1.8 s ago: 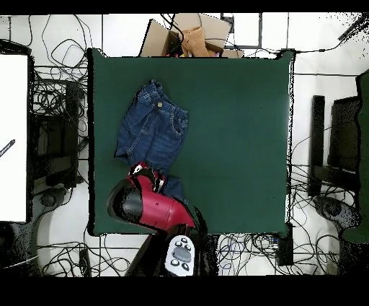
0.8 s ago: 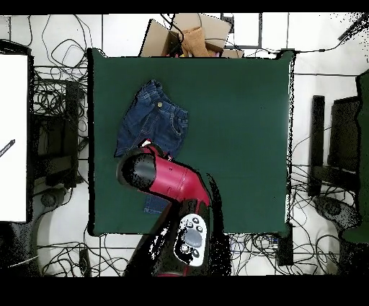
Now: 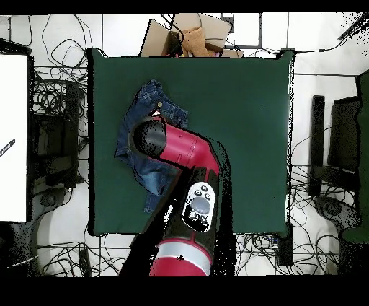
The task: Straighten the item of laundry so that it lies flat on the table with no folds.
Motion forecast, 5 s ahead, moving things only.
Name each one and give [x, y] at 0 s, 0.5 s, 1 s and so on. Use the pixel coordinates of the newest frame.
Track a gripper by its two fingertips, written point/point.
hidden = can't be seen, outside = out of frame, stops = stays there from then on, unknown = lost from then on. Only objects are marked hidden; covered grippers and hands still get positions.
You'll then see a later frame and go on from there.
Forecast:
gripper: [165, 116]/[175, 123] [165, 113]/[175, 119] [156, 116]/[165, 122] [156, 119]/[160, 121] [159, 119]/[159, 119] [160, 119]/[160, 119] [163, 113]/[163, 113] [160, 112]/[160, 112] [158, 113]/[158, 113] [158, 113]/[158, 113] [150, 112]/[150, 112]

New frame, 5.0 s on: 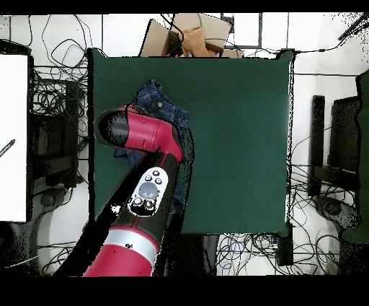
gripper: [150, 113]/[150, 113] [150, 110]/[150, 110] [155, 116]/[155, 116] [156, 122]/[156, 122] [149, 120]/[149, 120] [150, 112]/[150, 112] [161, 101]/[161, 101] [153, 106]/[153, 106] [136, 109]/[136, 109] [135, 112]/[135, 112] [138, 117]/[138, 117]

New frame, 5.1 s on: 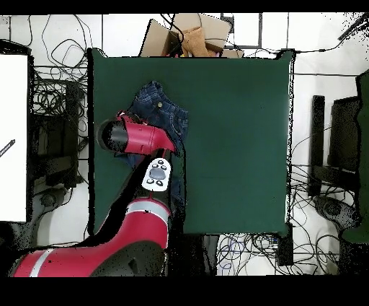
blue jeans: [155, 144] [155, 145] [158, 145] [162, 144] [165, 144] [173, 145] [178, 146] [182, 147] [189, 150] [200, 155] [207, 157]
gripper: [139, 118]/[139, 118] [141, 118]/[141, 118] [152, 116]/[152, 116] [157, 116]/[157, 116] [164, 118]/[164, 118] [179, 123]/[179, 123] [186, 126]/[186, 126] [192, 126]/[192, 126] [208, 131]/[208, 131] [233, 140]/[233, 140] [242, 142]/[242, 142]

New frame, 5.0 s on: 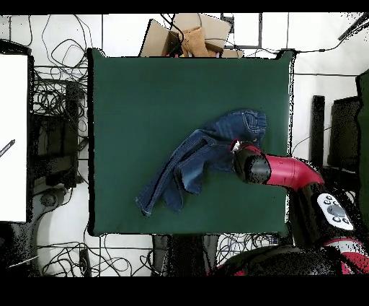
gripper: [242, 142]/[242, 142] [241, 142]/[241, 142] [242, 142]/[242, 142] [247, 144]/[247, 144] [264, 154]/[264, 154] [274, 159]/[274, 159] [270, 159]/[270, 159] [249, 157]/[249, 157] [237, 158]/[237, 158] [232, 163]/[232, 163] [224, 160]/[224, 160]

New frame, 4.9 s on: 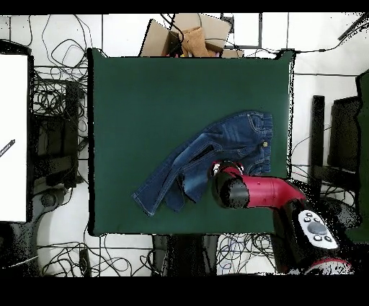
gripper: [225, 161]/[225, 161] [216, 168]/[216, 168] [207, 184]/[207, 184] [202, 188]/[202, 188] [197, 190]/[197, 190] [192, 192]/[192, 192] [190, 190]/[190, 190] [192, 191]/[192, 191] [194, 192]/[194, 192] [186, 192]/[186, 192] [175, 193]/[175, 193]

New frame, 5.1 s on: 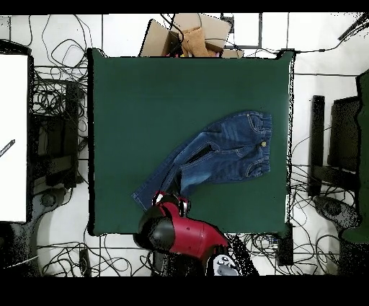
gripper: [175, 193]/[175, 193] [175, 192]/[175, 192] [170, 195]/[170, 195] [164, 195]/[164, 195] [167, 197]/[167, 197] [168, 200]/[168, 200] [163, 199]/[171, 202] [160, 199]/[170, 202] stops

